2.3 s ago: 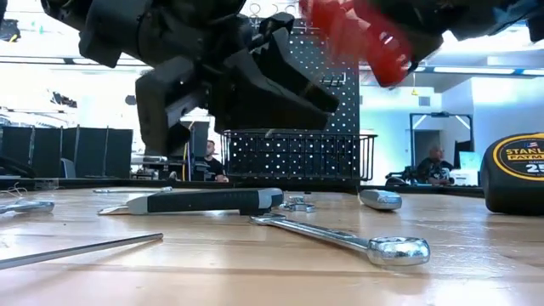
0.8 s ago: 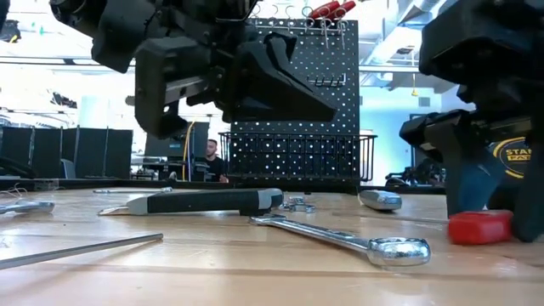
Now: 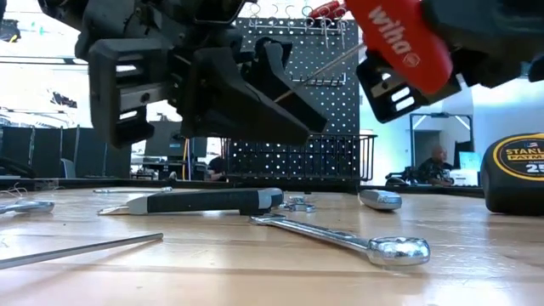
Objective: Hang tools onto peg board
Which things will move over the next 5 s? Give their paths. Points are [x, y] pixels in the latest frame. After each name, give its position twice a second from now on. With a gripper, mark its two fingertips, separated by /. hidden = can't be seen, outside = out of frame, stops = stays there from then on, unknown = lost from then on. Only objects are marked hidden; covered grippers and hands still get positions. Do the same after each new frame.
red T-handle hex key: [374, 48] [340, 55] [305, 62] [297, 57] [321, 38] [334, 26] [336, 21] [332, 20] [327, 24] [326, 27] [326, 16]
robot's left gripper: [322, 130]/[307, 143] [335, 96]/[329, 100] [330, 104]/[330, 104] [349, 60]/[349, 60] [368, 16]/[368, 16] [372, 5]/[372, 5] [371, 7]/[371, 7] [371, 7]/[371, 7] [371, 8]/[371, 8] [370, 11]/[370, 11] outside
robot's right gripper: [395, 56]/[366, 76] [333, 35]/[319, 58] [307, 66]/[302, 74] [355, 20]/[351, 25] outside [368, 2]/outside [356, 8]/outside outside [366, 5]/outside [353, 37]/outside [341, 45]/outside

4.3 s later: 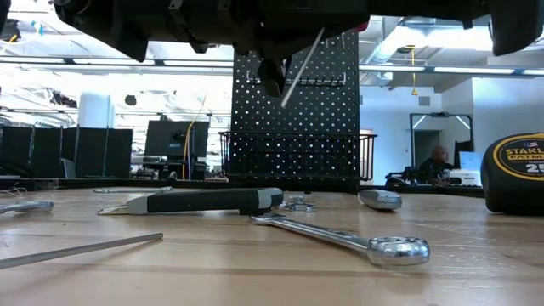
red T-handle hex key: [326, 31] [326, 21] [326, 12] [313, 12] hidden hidden [298, 3] [262, 34] [264, 33] [267, 32] [270, 27]
robot's left gripper: [370, 12]/[370, 12] outside outside outside [341, 54]/[339, 38] [255, 57]/[252, 54] [243, 30]/[240, 28] [275, 47]/[273, 40] [273, 33]/[273, 33] [277, 33]/[277, 33] [279, 26]/[279, 26]
robot's right gripper: [353, 23]/outside [344, 55]/[343, 6] [341, 35]/outside [332, 13]/outside outside outside [321, 19]/[318, 25] [286, 45]/[284, 51] [285, 48]/[281, 55] [325, 86]/[324, 80] [327, 18]/[319, 0]

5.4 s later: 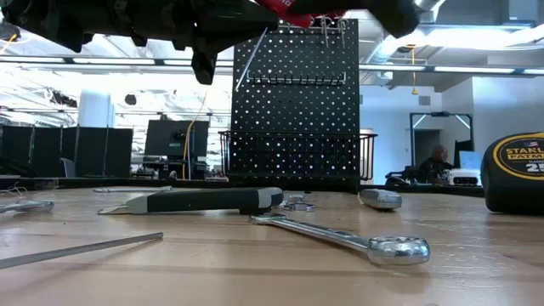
red T-handle hex key: [271, 25] [269, 25] [270, 21] [270, 17] [280, 10] [296, 3] hidden hidden hidden hidden hidden
robot's left gripper: [279, 24]/[279, 24] [279, 23]/[279, 23] [279, 17]/[279, 17] [279, 19]/[279, 19] [277, 30]/[278, 23] [210, 61]/[206, 49] [224, 81]/[220, 76] [234, 72]/[232, 69] [237, 69]/[236, 65] stops
robot's right gripper: [291, 22]/outside [290, 42]/[286, 6] [292, 19]/outside [278, 30]/[281, 4] [283, 22]/[284, 9] outside outside outside outside outside outside

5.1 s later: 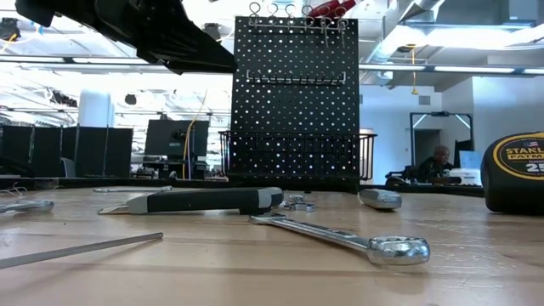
robot's left gripper: [237, 69]/[235, 64] [237, 69]/[235, 64] [237, 69]/[235, 64] [237, 69]/[235, 64] [237, 69]/[235, 64] [237, 69]/[235, 64] [238, 70]/[236, 65] [237, 71]/[236, 66] [229, 83]/[227, 81] [229, 83]/[228, 81] [242, 66]/[243, 65]
robot's right gripper: outside [314, 5]/outside [315, 11]/[315, 6] [309, 4]/outside outside outside outside outside outside [472, 58]/[470, 58] outside

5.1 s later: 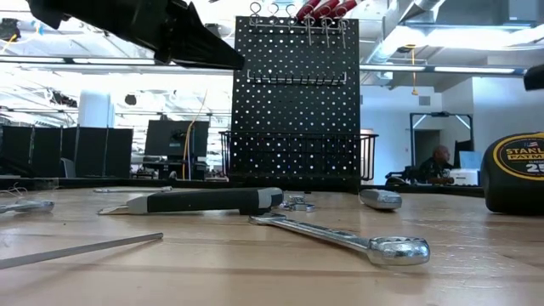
red T-handle hex key: hidden hidden [466, 219] [462, 219] [452, 220] [428, 222] [432, 224] [436, 224] stops
robot's right gripper: outside outside [502, 222]/[491, 226] [514, 201]/[433, 197] [421, 227]/[372, 212] [410, 222]/[364, 211] [404, 221]/[356, 205] [393, 235]/[354, 221] [400, 241]/[367, 234] [439, 182]/[406, 180] [442, 232]/[351, 212]

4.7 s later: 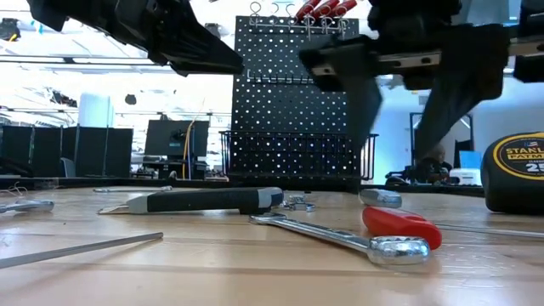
red T-handle hex key: [435, 228] [431, 227] [413, 224] [388, 221] [388, 221] [388, 221] [387, 221] [376, 225] [363, 219] [361, 204] hidden
robot's right gripper: [413, 173]/[352, 164] [428, 230]/[344, 209] [379, 231]/[336, 222] [361, 150]/[344, 153] [382, 178]/[357, 178] [352, 179]/[328, 174] [377, 227]/[322, 209] [358, 259]/[308, 238] [345, 259]/[326, 253] [324, 77]/[322, 71] outside

